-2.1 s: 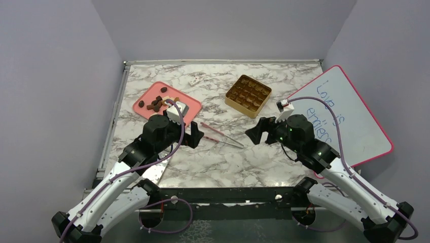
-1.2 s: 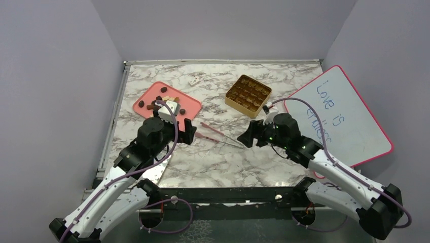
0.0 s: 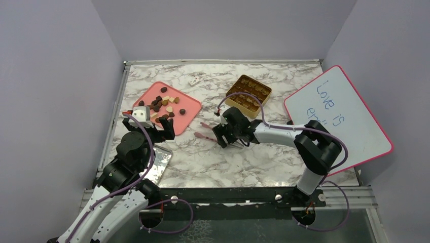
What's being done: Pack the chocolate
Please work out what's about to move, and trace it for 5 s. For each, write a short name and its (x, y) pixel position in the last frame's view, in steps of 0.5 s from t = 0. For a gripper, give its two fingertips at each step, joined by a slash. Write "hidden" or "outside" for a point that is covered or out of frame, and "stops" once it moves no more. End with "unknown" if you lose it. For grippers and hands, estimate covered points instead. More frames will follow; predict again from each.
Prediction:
robot's left gripper: (149, 119)/(172, 119) (152, 119)/(174, 119) (151, 119)/(174, 119) (151, 119)/(173, 120) (151, 119)/(174, 120) (152, 119)/(174, 120) (154, 119)/(176, 120) (160, 120)/(182, 122) (177, 127)/(196, 128) (192, 126)/(209, 126) (193, 130)/(210, 131)
robot's right gripper: (219, 143)/(229, 134) (218, 148)/(226, 141) (217, 146)/(224, 140) (215, 143)/(220, 139) (214, 143)/(220, 139) (215, 144)/(221, 138) (216, 144)/(222, 139) (217, 144)/(222, 139) (221, 138)/(226, 133) (225, 142)/(230, 137) (226, 135)/(231, 130)

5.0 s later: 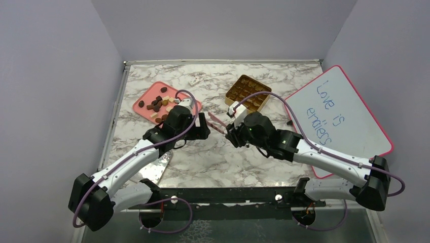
pink-tipped metal tongs: (227, 131) (215, 128) (203, 124) (196, 121) (196, 120) (198, 121) (206, 121) (222, 123) (244, 110) (260, 97) (264, 97)
round dark chocolate: hidden (182, 111) (182, 111) (182, 111) (183, 111) (185, 111) (193, 110) (212, 110) hidden hidden hidden
robot's left gripper: (193, 130)/(210, 131) (175, 118)/(195, 123) (161, 118)/(182, 122) (159, 118)/(180, 122) (158, 118)/(179, 122) (158, 119)/(179, 122) (161, 119)/(182, 122) (173, 122)/(193, 126) stops
robot's right gripper: (226, 135)/(231, 130) (215, 133)/(221, 128) (198, 127)/(203, 122) (194, 125)/(200, 120) (194, 123)/(198, 119) (198, 126)/(201, 123) (204, 126)/(207, 123) (222, 125)/(226, 123) (244, 114)/(248, 113) (261, 98)/(265, 97) (264, 102)/(268, 102)

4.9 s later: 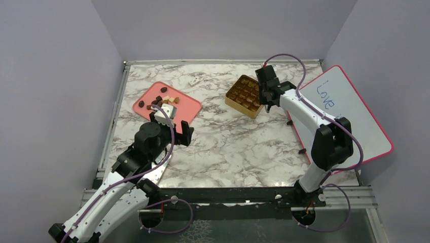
pink-tipped metal tongs: (264, 97) (264, 98) (264, 98) (264, 98) (262, 98) (246, 101) (224, 108) (203, 108) (191, 105) stops
robot's left gripper: (173, 121)/(193, 128) (173, 122)/(193, 128) (173, 122)/(193, 128) (172, 121)/(192, 127) (169, 121)/(190, 126) (166, 120)/(187, 124) (160, 118)/(182, 123) (156, 118)/(178, 122) (154, 118)/(176, 121) stops
robot's right gripper: (264, 101)/(268, 101) (265, 103)/(269, 102) (265, 102)/(270, 102) (264, 103)/(270, 103) (263, 101)/(269, 100) (246, 104)/(252, 103) (223, 114)/(228, 112) (204, 114)/(208, 110) (193, 109)/(197, 104) stops

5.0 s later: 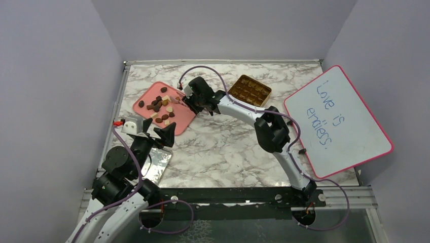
pink-tipped metal tongs: (187, 105) (188, 105) (190, 105) (191, 105) (197, 106) (206, 106) (230, 100) (254, 94) (265, 95) stops
caramel-brown chocolate: (177, 100) (177, 100) (178, 99) (179, 98) (184, 99) (193, 95) (219, 88) (247, 81) hidden hidden hidden
robot's left gripper: (152, 118)/(174, 122) (152, 118)/(174, 122) (152, 118)/(174, 122) (151, 119)/(173, 123) (151, 119)/(173, 123) (153, 118)/(175, 122) (159, 119)/(180, 122) stops
robot's right gripper: (191, 110)/(194, 105) (192, 111)/(196, 106) (193, 113)/(197, 108) (193, 112)/(196, 109) (197, 114)/(199, 112) (204, 111)/(206, 109) (231, 105)/(233, 103) (259, 97)/(262, 97) (266, 100)/(269, 99) stops

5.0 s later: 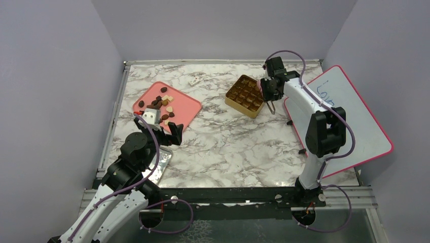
pink-tipped metal tongs: (265, 97) (267, 94) (253, 101) (235, 110) (227, 117) (221, 124) (208, 121) (193, 117) (187, 116) (185, 116) (183, 115)
robot's left gripper: (160, 120)/(182, 124) (162, 120)/(184, 124) (172, 122)/(193, 123) (189, 110)/(209, 106) (191, 110)/(209, 104) (183, 117)/(201, 111) (167, 109)/(188, 107) (150, 114)/(172, 113) (140, 117)/(162, 114) stops
robot's right gripper: (266, 101)/(271, 100) (266, 98)/(271, 98) (257, 102)/(261, 100) (237, 117)/(241, 114) (223, 126)/(226, 122) (221, 128)/(225, 123) (209, 123)/(213, 118) (193, 118)/(197, 113) (189, 119)/(192, 114) stops

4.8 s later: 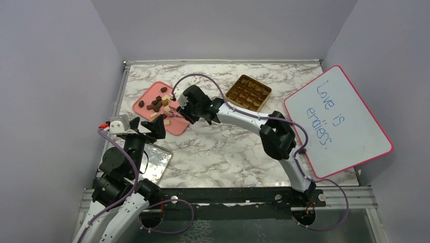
pink-tipped metal tongs: (183, 115) (183, 115) (184, 115) (186, 115) (191, 117) (188, 112) (184, 108) (182, 110) stops
robot's right gripper: (186, 119)/(189, 114) (189, 121)/(192, 117) (188, 120)/(191, 115) (189, 119)/(192, 116) (193, 121)/(195, 118) (195, 120)/(197, 117) (188, 112)/(192, 107) (187, 116)/(190, 111) (185, 116)/(188, 111) (187, 117)/(190, 111) (188, 118)/(191, 113)

